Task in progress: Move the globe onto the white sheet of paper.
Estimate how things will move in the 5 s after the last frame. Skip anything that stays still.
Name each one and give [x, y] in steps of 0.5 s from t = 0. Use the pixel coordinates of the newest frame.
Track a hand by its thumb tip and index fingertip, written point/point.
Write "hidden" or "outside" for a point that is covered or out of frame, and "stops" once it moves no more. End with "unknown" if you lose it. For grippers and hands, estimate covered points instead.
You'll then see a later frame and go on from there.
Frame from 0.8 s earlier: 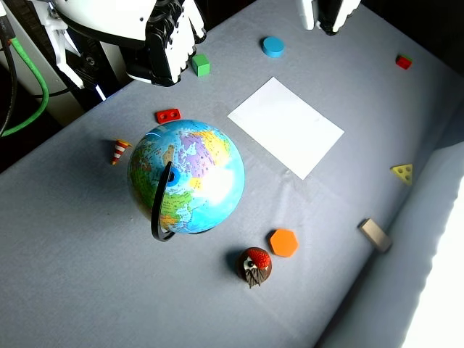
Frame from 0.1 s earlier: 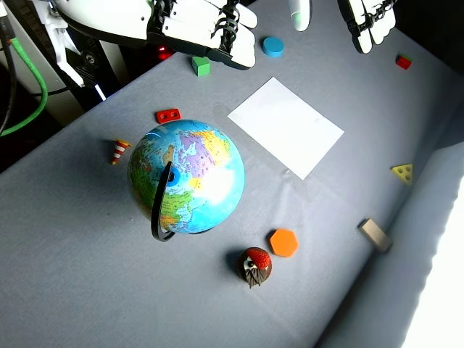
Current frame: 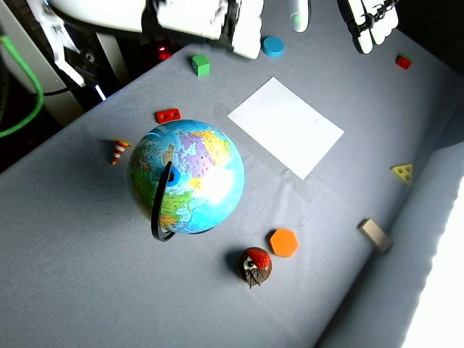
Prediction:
globe on black stand: [186, 178] [186, 178] [186, 178] [186, 178] [186, 178] [186, 178] [186, 178] [186, 178] [186, 178] [202, 178] [216, 161]
left white robot hand: [181, 0]/[257, 4] [145, 0]/[244, 4] [107, 0]/[215, 1] [65, 0]/[159, 7] [45, 43]/[124, 49] [51, 104]/[115, 106] [56, 141]/[124, 147] [79, 174]/[146, 185] [103, 191]/[167, 202] [133, 189]/[193, 203] [144, 175]/[204, 187]
right white robot hand: [299, 30]/[366, 52] [254, 42]/[313, 74] [227, 63]/[278, 89] [224, 79]/[271, 99] [224, 84]/[270, 104] [220, 84]/[266, 107] [219, 85]/[264, 108] [218, 86]/[264, 109] [224, 87]/[270, 111] [223, 81]/[268, 107] [224, 81]/[269, 107]

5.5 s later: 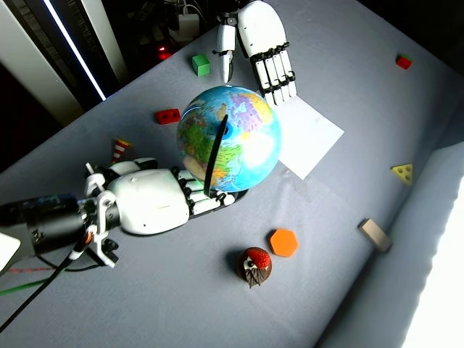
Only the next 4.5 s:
globe on black stand: [229, 144] [253, 136] [276, 125] [293, 106] [305, 84] [305, 82] stops
left white robot hand: [155, 161]/[215, 172] [176, 151]/[233, 162] [194, 139]/[251, 153] [212, 120]/[263, 134] [228, 99]/[277, 111] [227, 96]/[276, 109] [227, 93]/[275, 108] [186, 87]/[250, 109] [132, 85]/[214, 122] [102, 86]/[193, 130]
right white robot hand: [225, 81]/[271, 107] [225, 81]/[271, 107] [225, 80]/[271, 106] [224, 80]/[270, 105] [222, 79]/[268, 103] [220, 73]/[268, 97] [219, 68]/[268, 91] [195, 62]/[245, 91] [157, 67]/[211, 103] [134, 71]/[191, 112]

